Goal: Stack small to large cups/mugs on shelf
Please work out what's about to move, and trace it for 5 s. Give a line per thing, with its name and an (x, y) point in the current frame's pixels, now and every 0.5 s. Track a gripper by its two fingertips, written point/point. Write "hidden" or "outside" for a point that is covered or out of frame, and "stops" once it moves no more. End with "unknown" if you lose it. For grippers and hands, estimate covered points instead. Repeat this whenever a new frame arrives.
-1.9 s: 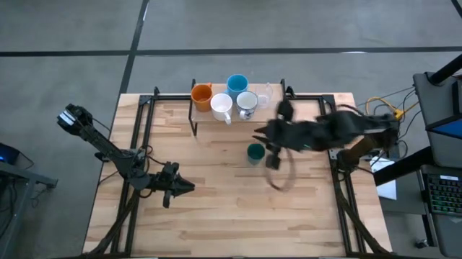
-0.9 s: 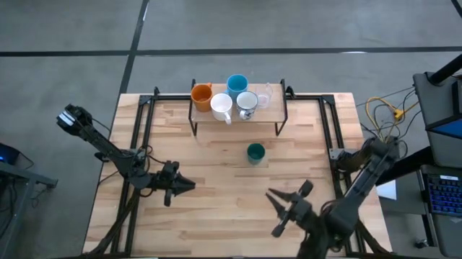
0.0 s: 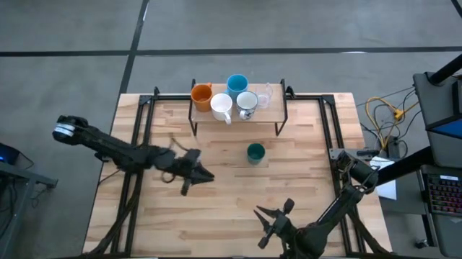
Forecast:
robot's left gripper: (214, 175)/(214, 178) (234, 173)/(234, 175) (240, 165)/(240, 168) (243, 160)/(242, 163) (251, 155)/(250, 157) stops

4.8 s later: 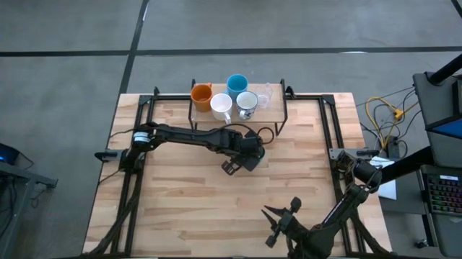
dark green cup: (256, 153) (256, 153) (256, 153) (256, 153) (263, 143) (268, 130) (266, 106) (269, 112) (266, 114) (267, 112) (270, 110)
robot's left gripper: (251, 153)/(250, 156) (254, 153)/(252, 155) (252, 155)/(250, 157) (251, 157)/(250, 159) (255, 148)/(255, 148) (261, 134)/(261, 134) (259, 111)/(259, 111) (261, 116)/(261, 116) (259, 118)/(259, 118) (260, 116)/(260, 116) (264, 114)/(264, 114)
robot's right gripper: (262, 209)/(264, 206) (262, 209)/(264, 206) (262, 209)/(264, 206) (262, 209)/(264, 206) (263, 209)/(265, 206) (263, 208)/(266, 205) (264, 203)/(266, 200) (263, 199)/(265, 197) stops

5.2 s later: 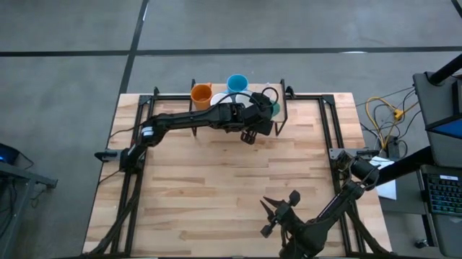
robot's left gripper: (264, 114)/(264, 114) (262, 111)/(262, 111) (263, 110)/(263, 110) (263, 112)/(263, 112) (269, 117)/(269, 117) (266, 118)/(266, 118) (266, 116)/(265, 119) (263, 106)/(263, 110) (263, 106)/(263, 109) (264, 100)/(264, 103) (235, 95)/(237, 99)
robot's right gripper: (260, 200)/(263, 197) (260, 200)/(262, 198) (259, 201)/(262, 198) (259, 202)/(261, 199) (259, 203)/(261, 200) (259, 204)/(261, 202) stops

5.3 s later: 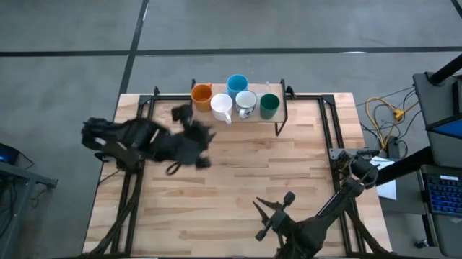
robot's left gripper: (213, 122)/(215, 127) (207, 165)/(207, 169) (197, 164)/(197, 168) (199, 171)/(199, 175) (197, 171)/(197, 174) (201, 167)/(201, 171) (198, 164)/(198, 167) (193, 156)/(194, 160) (177, 141)/(178, 145) (156, 128)/(157, 132) (141, 120)/(142, 123)
robot's right gripper: (253, 201)/(255, 198) (268, 178)/(271, 175) (277, 174)/(277, 173) (274, 170)/(274, 170) (238, 176)/(238, 176) (242, 175)/(242, 175) (257, 174)/(257, 174) (271, 163)/(271, 163) (284, 153)/(284, 153) (294, 143)/(294, 143) (310, 136)/(310, 136)

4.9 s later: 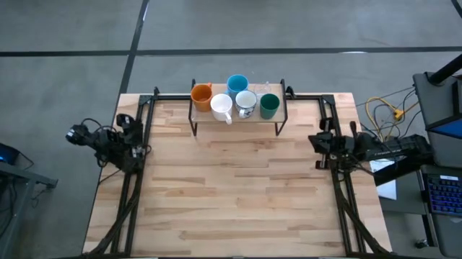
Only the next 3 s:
robot's left gripper: (143, 121)/(144, 124) (142, 118)/(144, 121) (153, 116)/(156, 118) (160, 132)/(162, 135) (160, 154)/(159, 158) stops
robot's right gripper: (307, 137)/(307, 137) (320, 132)/(320, 132) (313, 129)/(313, 129) (307, 144)/(307, 144) (291, 153)/(291, 153) stops

